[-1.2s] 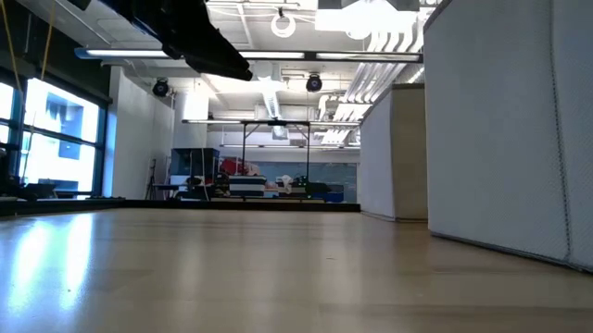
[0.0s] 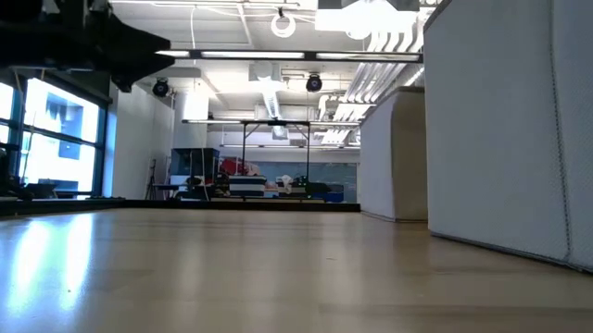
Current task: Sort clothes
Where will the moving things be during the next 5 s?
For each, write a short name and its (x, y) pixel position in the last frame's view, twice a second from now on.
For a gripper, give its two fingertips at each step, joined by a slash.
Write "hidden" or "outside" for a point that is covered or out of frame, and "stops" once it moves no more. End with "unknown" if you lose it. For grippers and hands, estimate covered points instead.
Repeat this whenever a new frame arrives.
white fabric bin: (524, 128) (525, 128) (527, 128) (531, 128) (534, 128) (536, 128) (536, 128) (528, 128) stops
robot's left gripper: (177, 59)/(173, 46) (168, 84)/(164, 74) (161, 103)/(156, 97) (159, 86)/(149, 78) (159, 88)/(149, 80) (159, 89)/(150, 80) (159, 89)/(150, 80) (160, 89)/(150, 81) (160, 90)/(151, 82) (160, 90)/(151, 82) outside
robot's right gripper: (439, 53)/(439, 53) (423, 72)/(423, 72) (437, 63)/(437, 63) (438, 64)/(438, 64) (449, 60)/(449, 60) (437, 59)/(437, 59) (483, 3)/(483, 3) (470, 53)/(470, 53) (472, 74)/(472, 74) (473, 55)/(473, 55) (473, 56)/(473, 56)

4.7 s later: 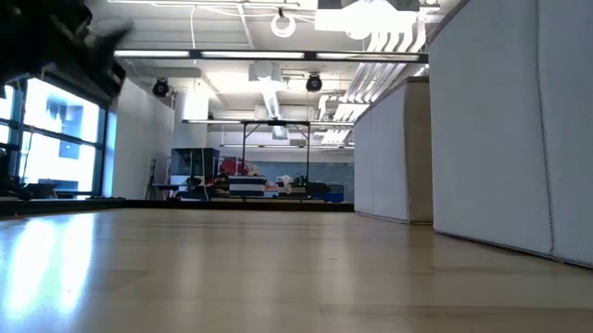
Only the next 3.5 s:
robot's left gripper: (140, 38)/(117, 10) outside (139, 69)/(123, 36) (145, 74)/(125, 61) (142, 76)/(122, 58) stops

